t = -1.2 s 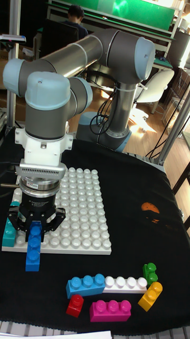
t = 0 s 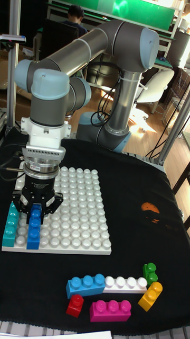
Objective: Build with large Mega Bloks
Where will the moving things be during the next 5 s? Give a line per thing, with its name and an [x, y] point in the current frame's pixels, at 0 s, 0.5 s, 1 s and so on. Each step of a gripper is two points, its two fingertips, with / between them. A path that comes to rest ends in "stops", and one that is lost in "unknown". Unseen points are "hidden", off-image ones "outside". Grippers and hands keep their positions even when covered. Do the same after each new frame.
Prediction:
dark blue four-stud block: [34, 225] [34, 223] [33, 222] [33, 222] [33, 225] [35, 226] [37, 226] [39, 227] stops
teal four-stud block: [12, 224] [12, 224] [12, 224] [12, 223] [12, 224] [13, 225] [15, 227] [16, 228] stops
robot gripper: [28, 223]/[42, 224] [27, 222]/[41, 222] [26, 221]/[40, 221] [27, 221]/[41, 221] [27, 223]/[41, 224] [29, 223]/[41, 223] [32, 220]/[42, 220] [35, 217]/[43, 217] [35, 215]/[41, 215] [35, 212]/[39, 212] [35, 211]/[38, 211]

